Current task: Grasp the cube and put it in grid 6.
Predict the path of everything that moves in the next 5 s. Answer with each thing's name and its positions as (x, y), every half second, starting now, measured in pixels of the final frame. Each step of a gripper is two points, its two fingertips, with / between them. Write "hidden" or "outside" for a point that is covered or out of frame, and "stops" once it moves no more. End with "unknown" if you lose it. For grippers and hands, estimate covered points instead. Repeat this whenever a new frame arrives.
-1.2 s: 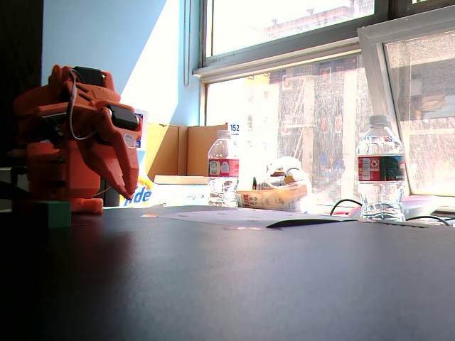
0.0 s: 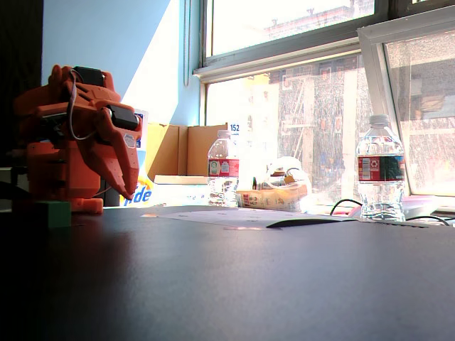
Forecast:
green cube: (53, 215) (53, 215) (53, 215) (53, 215) (53, 215) (53, 215) (53, 215) (52, 215) (50, 213) (74, 192) (160, 152)
orange gripper: (129, 199)/(133, 195) (126, 202)/(130, 198) (117, 202)/(122, 197) (91, 200)/(103, 192) (71, 201)/(94, 195) (58, 204)/(88, 202) (47, 207)/(78, 209) (38, 209)/(66, 214) (39, 207)/(54, 212) (62, 186)/(78, 190) (145, 148)/(169, 150)

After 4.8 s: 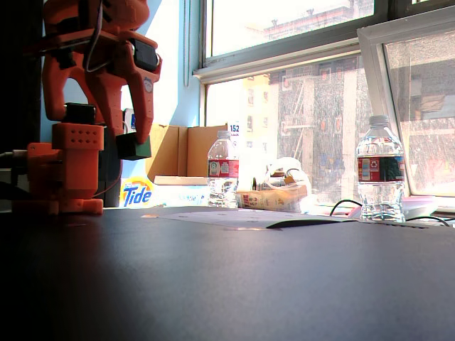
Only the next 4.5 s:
green cube: (134, 146) (200, 161) (212, 192) (211, 206) stops
orange gripper: (119, 140)/(141, 143) (186, 159)/(211, 161) (198, 189)/(223, 192) (197, 195)/(226, 199) (179, 176)/(211, 179) (138, 127)/(144, 123) (114, 172)/(117, 168) (104, 199)/(108, 195) (110, 200)/(114, 196) (124, 193)/(128, 188)

